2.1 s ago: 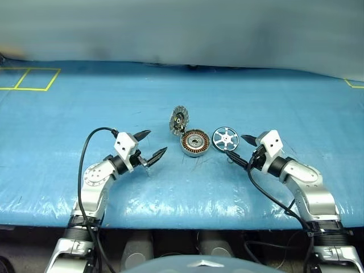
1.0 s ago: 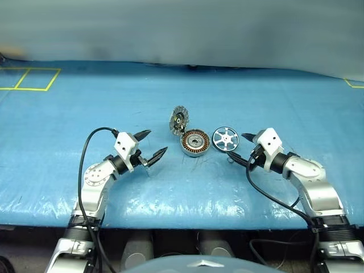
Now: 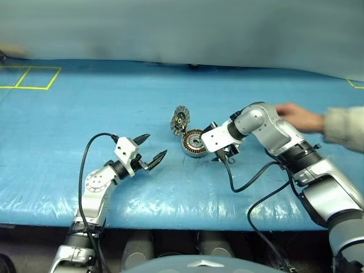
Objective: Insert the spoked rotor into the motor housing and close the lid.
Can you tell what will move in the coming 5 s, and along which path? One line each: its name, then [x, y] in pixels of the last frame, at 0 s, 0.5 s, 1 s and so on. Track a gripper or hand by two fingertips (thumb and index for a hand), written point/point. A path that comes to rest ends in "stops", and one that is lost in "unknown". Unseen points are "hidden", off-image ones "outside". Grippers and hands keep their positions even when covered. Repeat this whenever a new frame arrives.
motor housing with copper coils: [195, 143] [183, 139] [168, 134] [151, 135] [151, 135] [151, 135] [151, 135] [149, 135] [149, 136] [162, 141] [177, 153]
round metal motor lid: [179, 121] [166, 118] [149, 115] [130, 117] [130, 117] [128, 117] [128, 117] [128, 117] [130, 116] [149, 117] [171, 124]
left gripper: [150, 134]/[167, 150] [150, 135]/[167, 151] [150, 135]/[167, 151] [149, 135]/[165, 151] [148, 131]/[159, 153] [150, 124]/[150, 153] [146, 126]/[138, 154] [148, 130]/[140, 153] [150, 134]/[145, 144] [164, 141]/[160, 145] [181, 153]/[179, 157]
right gripper: [207, 130]/[211, 160] [201, 128]/[206, 155] [194, 123]/[201, 149] [191, 125]/[197, 151] [195, 143]/[196, 168] [216, 156]/[208, 178] [215, 149]/[207, 170] [205, 150]/[198, 172] [204, 150]/[196, 172] [206, 149]/[197, 170] [209, 151]/[199, 171]
human hand: [268, 119]/[262, 112] [207, 115]/[201, 113] [179, 121]/[173, 117] [210, 139]/[204, 131] [351, 198]/[346, 187] outside outside outside outside outside outside

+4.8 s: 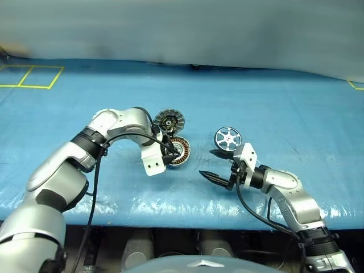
motor housing with copper coils: [176, 151] [179, 157] [180, 159] [179, 159] [177, 159] stops
round metal motor lid: [169, 122] [174, 126] [176, 129] [174, 129] stops
small dark ring washer: [230, 159] [230, 159] [230, 159] [230, 159] [228, 159] [215, 161] [193, 160] [176, 158] stops
left gripper: [180, 153]/[177, 156] [184, 154]/[181, 158] [176, 142]/[175, 160] [162, 129]/[167, 156] [158, 144]/[171, 166] [159, 150]/[172, 173] [161, 155]/[173, 178] stops
right gripper: [209, 151]/[199, 171] [210, 150]/[199, 170] [222, 150]/[208, 166] [236, 152]/[219, 163] [233, 153]/[217, 162] [218, 157]/[209, 163] [195, 158]/[192, 162] [176, 156]/[176, 160] [175, 155]/[174, 159] stops

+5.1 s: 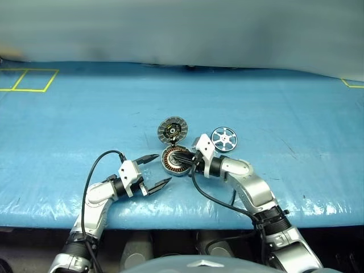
right gripper: [172, 154]/[172, 158] [172, 155]/[172, 158] [172, 155]/[173, 159] [174, 154]/[175, 157] [178, 152]/[178, 155] [181, 150]/[180, 152] [177, 154]/[176, 156] stops

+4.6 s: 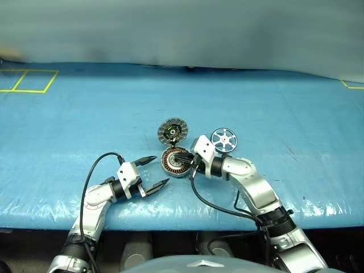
right gripper: [173, 154]/[173, 157] [175, 153]/[175, 156] [177, 153]/[176, 156] [175, 155]/[175, 158] [174, 155]/[175, 158] [176, 155]/[177, 158] [177, 154]/[177, 157] [177, 154]/[177, 155] [176, 159]/[176, 161] [170, 162]/[170, 165] [171, 162]/[171, 164]

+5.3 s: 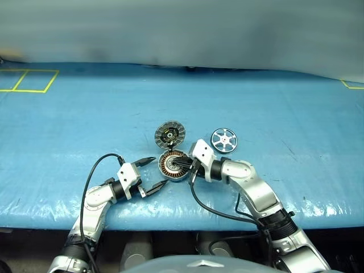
spoked rotor: [224, 140] [224, 140] [224, 140] [225, 141] [221, 142] [212, 144] [200, 149] [189, 154] [177, 158] [176, 162] [175, 163]
right gripper: [172, 160]/[172, 163] [182, 151]/[181, 155] [229, 136]/[222, 147] [232, 142]/[227, 148] [229, 146]/[226, 149] [219, 147]/[217, 150] [207, 152]/[205, 155] [196, 155]/[194, 158] [184, 159]/[183, 162] [186, 157]/[184, 165] [184, 155]/[180, 163]

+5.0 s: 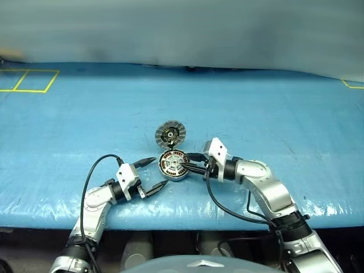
round metal motor lid: [170, 135] [170, 135] [170, 135] [171, 134] [172, 134] [174, 138] [179, 162] stops
left gripper: [156, 158]/[168, 180] [150, 154]/[163, 175] [141, 151]/[157, 167] [150, 130]/[158, 138] [166, 111]/[167, 113] [183, 125]/[183, 127] [185, 164]/[184, 167] [178, 150]/[178, 152] [164, 157]/[164, 159] [155, 165]/[156, 167] [160, 169]/[161, 171]
right gripper: [184, 155]/[180, 163] [170, 167]/[170, 169] [177, 151]/[177, 153] [183, 160]/[183, 162] [188, 168]/[188, 170] [200, 165]/[200, 167] [204, 160]/[204, 162] [196, 150]/[196, 151] [188, 146]/[180, 159] [180, 148]/[169, 167] [179, 149]/[169, 168]

